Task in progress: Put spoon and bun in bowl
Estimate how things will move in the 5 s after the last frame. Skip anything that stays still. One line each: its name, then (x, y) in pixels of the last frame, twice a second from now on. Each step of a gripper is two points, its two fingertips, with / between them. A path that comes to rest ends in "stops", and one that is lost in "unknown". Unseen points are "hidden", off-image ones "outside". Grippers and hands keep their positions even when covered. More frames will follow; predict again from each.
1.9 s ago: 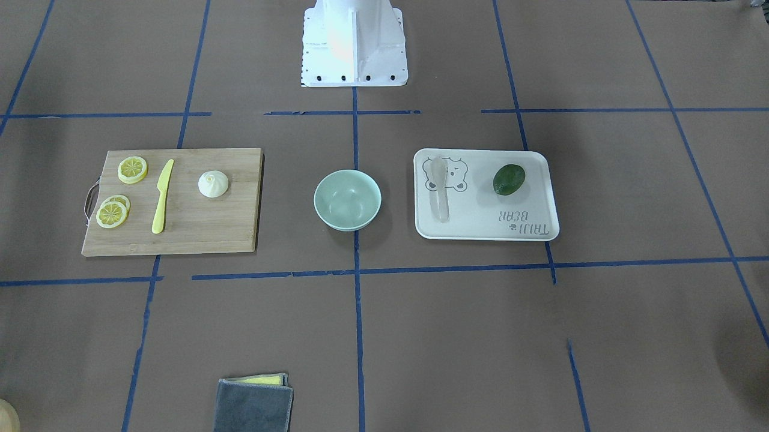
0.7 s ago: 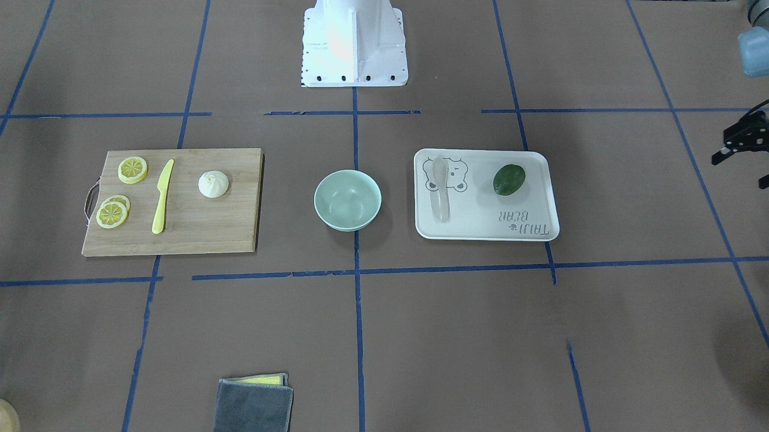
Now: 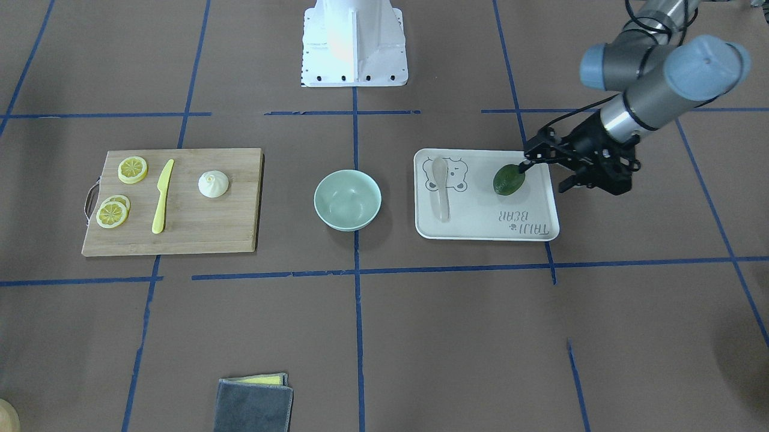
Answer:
white spoon: (441, 187) (441, 187) (441, 187) (441, 187) (441, 187) (441, 187) (427, 189) (396, 193) (365, 197) (353, 204) (350, 213)
robot's left gripper: (560, 189)/(523, 171) (479, 187)/(440, 179) (468, 189)/(430, 185) (468, 193)/(432, 191) (461, 194)/(428, 191) (459, 196)/(429, 194) (451, 198)/(435, 196) (440, 197)/(433, 196) (385, 192)/(377, 191) (347, 205)/(339, 204) (368, 205)/(337, 200)
robot's right gripper: outside outside outside outside outside outside outside outside outside outside (28, 155)/outside

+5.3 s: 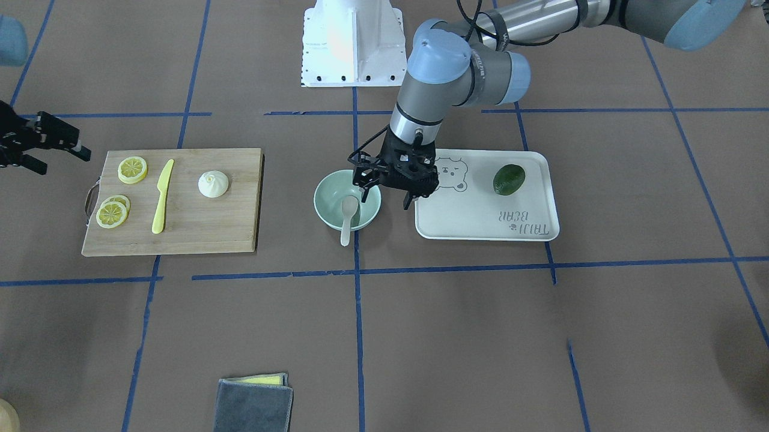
white round bun: (213, 184) (213, 184) (213, 184) (213, 184) (232, 185) (281, 187) (331, 189) (336, 192) stops
robot's left gripper: (402, 207)/(364, 201) (442, 205)/(403, 197) (445, 201)/(404, 194) (445, 201)/(404, 194) (447, 203)/(405, 196) (451, 200)/(409, 192) (477, 190)/(432, 181) (478, 190)/(433, 181) (483, 190)/(437, 182) (535, 196)/(487, 188) (667, 196)/(613, 178)
robot's right gripper: (85, 158)/(44, 170) (182, 172)/(140, 175) (217, 176)/(175, 177) (231, 182)/(191, 183) (219, 187)/(205, 187) (267, 189)/(258, 189) (336, 190)/(330, 189) (352, 191)/(324, 191) (315, 206)/(272, 202) (211, 225)/(165, 221) (45, 232)/outside

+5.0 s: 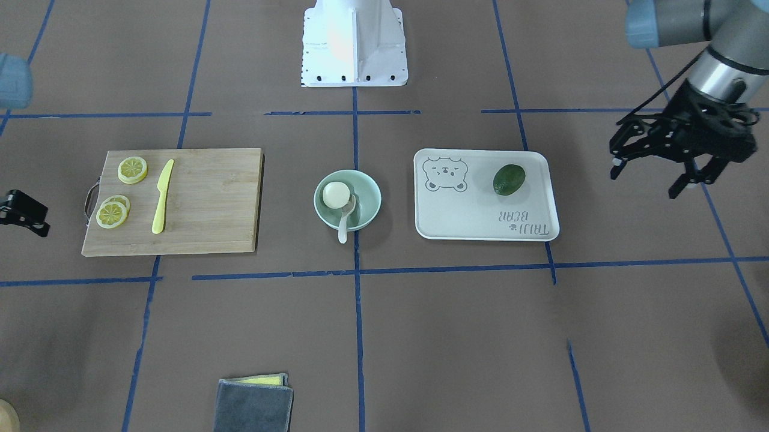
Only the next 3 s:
robot's left gripper: (667, 196)/(613, 178) outside/(742, 160) outside outside outside outside outside
robot's right gripper: (45, 232)/outside outside outside outside outside outside outside

